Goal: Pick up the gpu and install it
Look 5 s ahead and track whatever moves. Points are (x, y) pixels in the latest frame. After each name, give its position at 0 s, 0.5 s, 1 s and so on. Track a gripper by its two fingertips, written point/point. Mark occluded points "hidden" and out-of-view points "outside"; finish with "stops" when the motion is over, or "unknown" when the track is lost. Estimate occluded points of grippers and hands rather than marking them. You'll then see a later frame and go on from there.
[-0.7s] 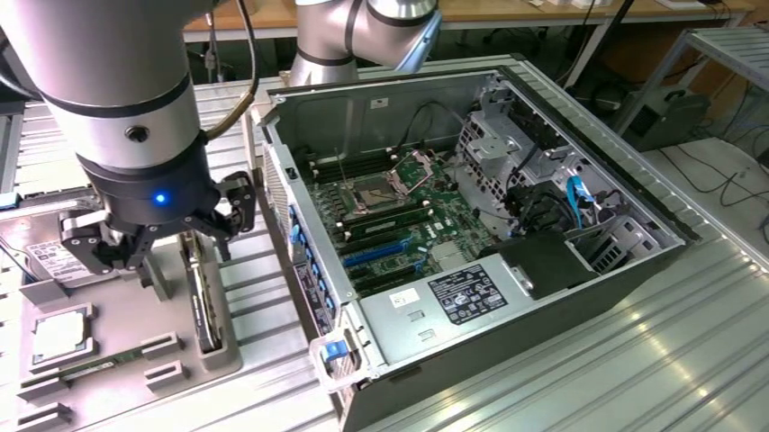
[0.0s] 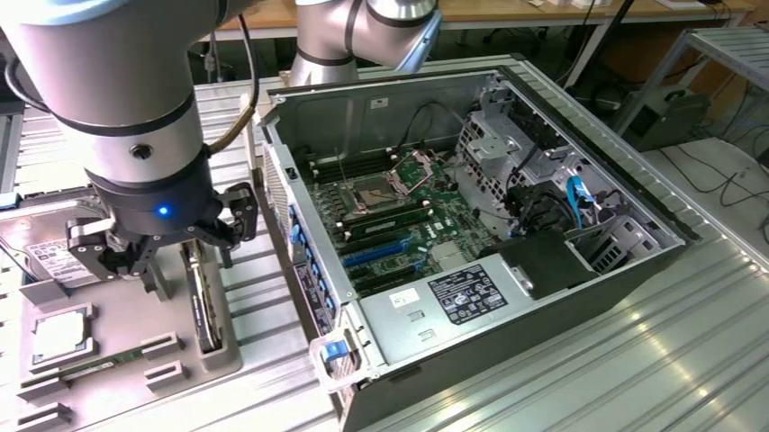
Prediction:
gripper: (224, 262)/(156, 283) (226, 268)/(159, 287) (228, 273)/(162, 292) (229, 278)/(165, 296) (231, 282)/(167, 300) (232, 287)/(169, 304) (233, 291)/(171, 308) (234, 293)/(173, 310) (234, 292)/(173, 309) (232, 287)/(172, 304) (232, 286)/(173, 302)

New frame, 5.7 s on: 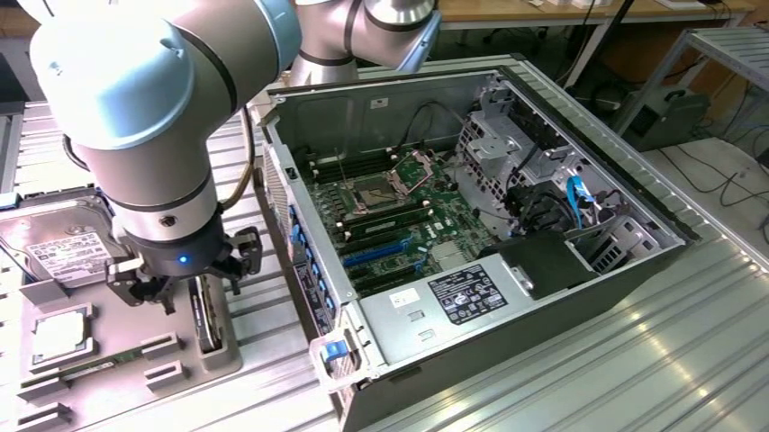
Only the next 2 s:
gripper: (234, 289)/(175, 306) (228, 292)/(182, 305) (218, 296)/(193, 303) stops

